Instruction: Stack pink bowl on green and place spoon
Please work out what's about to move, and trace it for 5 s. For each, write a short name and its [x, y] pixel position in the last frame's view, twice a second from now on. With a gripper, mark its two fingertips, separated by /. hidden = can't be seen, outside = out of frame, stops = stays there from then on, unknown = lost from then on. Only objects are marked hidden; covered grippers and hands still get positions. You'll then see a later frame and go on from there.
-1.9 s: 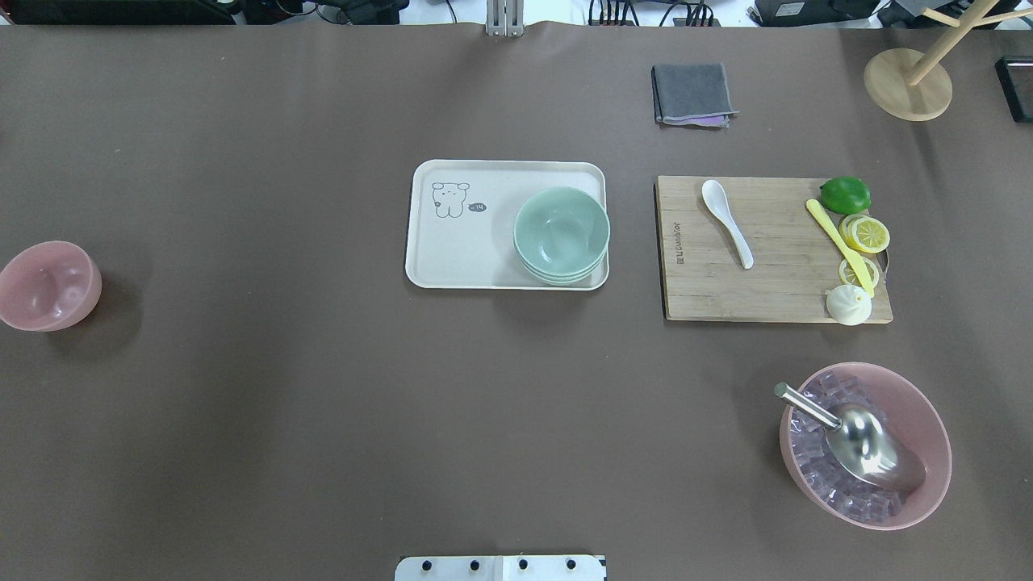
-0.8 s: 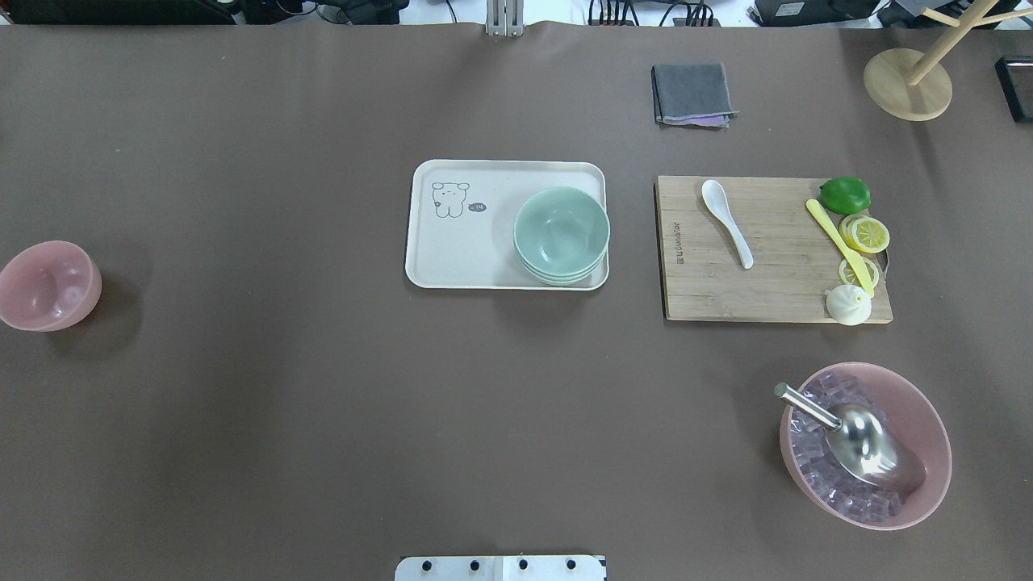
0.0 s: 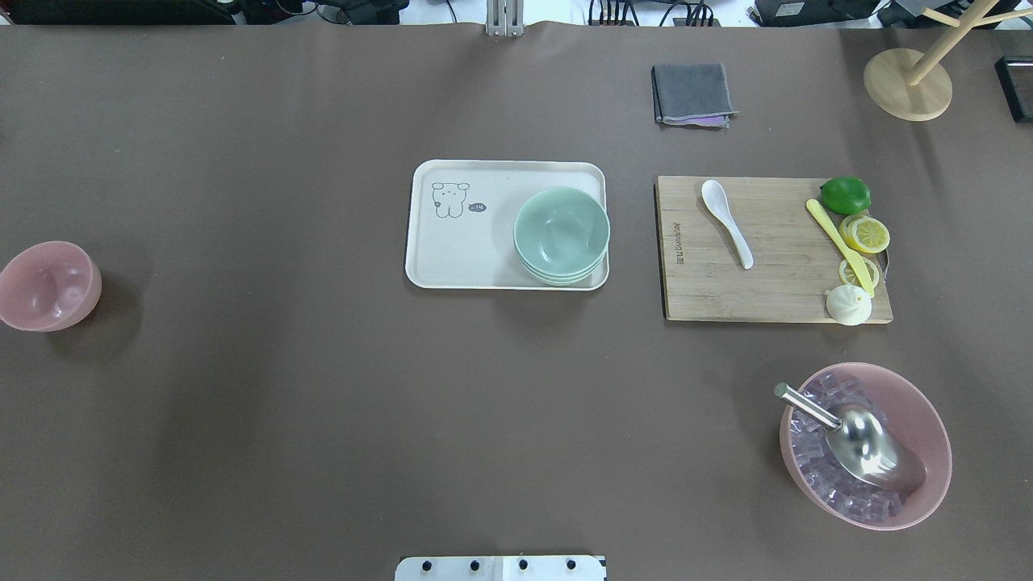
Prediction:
small pink bowl: [48, 286] [48, 286] [48, 286] [48, 286] [53, 285] [63, 283] [116, 239] [262, 198] [427, 195] [537, 209] [564, 221]
robot's left gripper: outside outside outside outside/[17, 266] outside/[27, 278] [20, 274]/[22, 275] [68, 241]/[70, 241] [211, 192]/[213, 192] [380, 211]/[383, 210] [491, 220]/[494, 219] [518, 239]/[520, 238]
robot's right gripper: outside [1008, 205]/outside [945, 219]/[1005, 207] [925, 225]/[985, 213] stops

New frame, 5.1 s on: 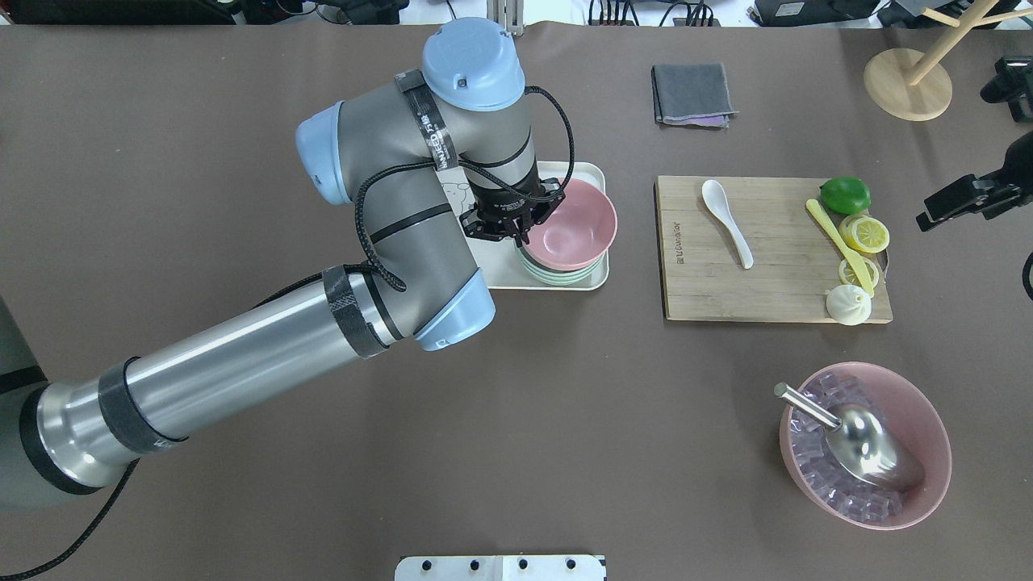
robot's left gripper: [521, 239]/[523, 238] [526, 238]/[528, 238] [523, 242]/[526, 242] [513, 243]/[527, 238] [441, 225]/[504, 207] [232, 186]/[307, 184] outside/[32, 158] outside outside outside outside
robot's right gripper: [923, 224]/[982, 213] [923, 224]/[982, 212] [922, 223]/[981, 211] [918, 218]/[978, 206] [911, 209]/[970, 196] [894, 195]/[952, 180] [842, 200]/[898, 180] [771, 225]/[823, 201] [734, 244]/[784, 221] [724, 254]/[775, 234] [725, 254]/[777, 240]

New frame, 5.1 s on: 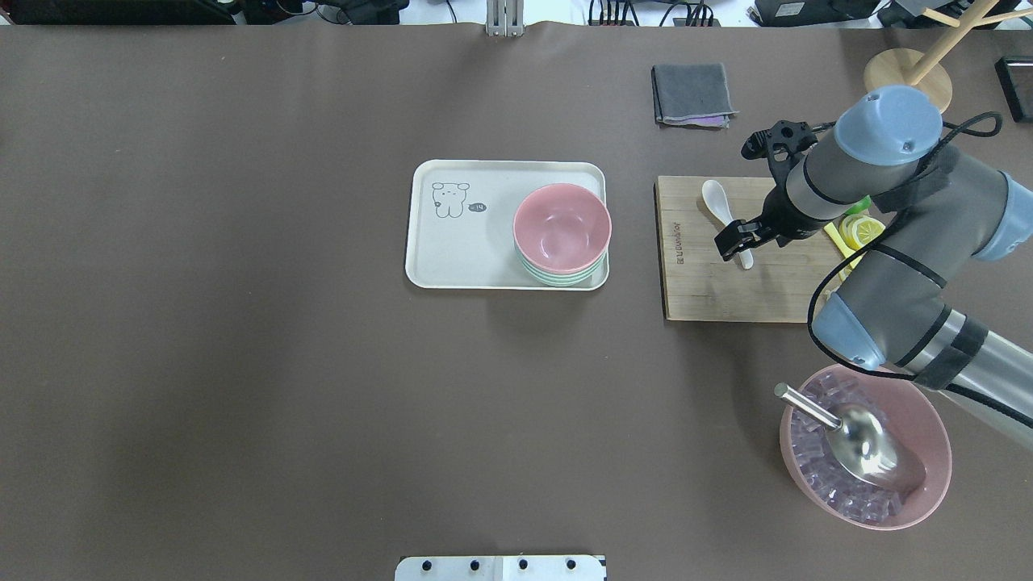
white soup spoon: [726, 220] [726, 220] [726, 220] [725, 218] [715, 197] [695, 159] [607, 150] [539, 192] [553, 230] [563, 244] [562, 253]
robot's right gripper: [725, 254]/[776, 241] [720, 250]/[763, 239] [727, 250]/[754, 243] [729, 250]/[751, 244] [729, 239]/[740, 236] [702, 192]/[714, 190] [610, 175]/[624, 175] [534, 220]/[548, 221] [548, 250]/[561, 250] [560, 257]/[576, 256] [546, 230]/[605, 229]

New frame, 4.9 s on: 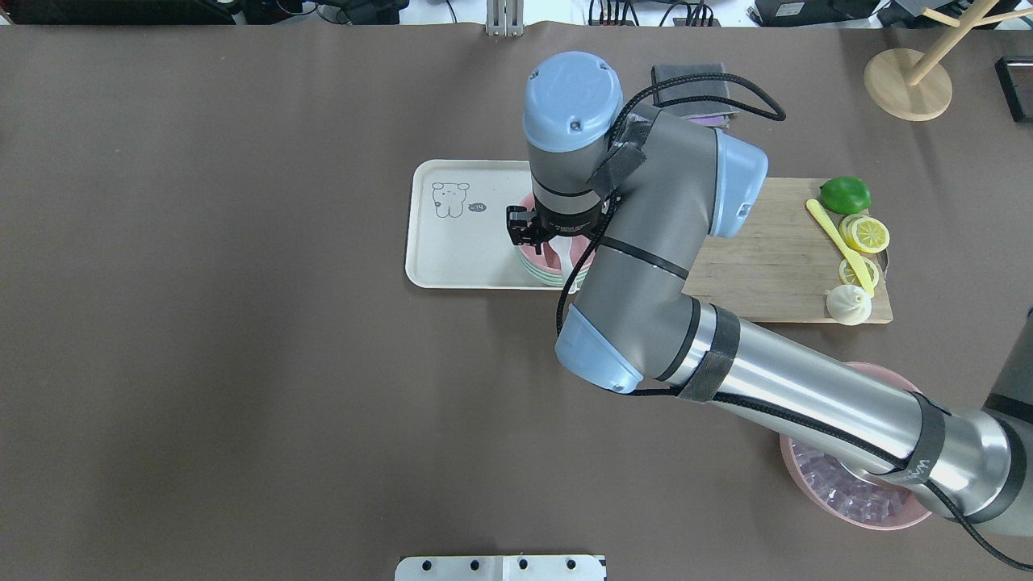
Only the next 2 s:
robot's right gripper: [545, 247]/[593, 245] [592, 169]/[660, 168] [745, 110]/[812, 103] [925, 121]/[992, 106] outside

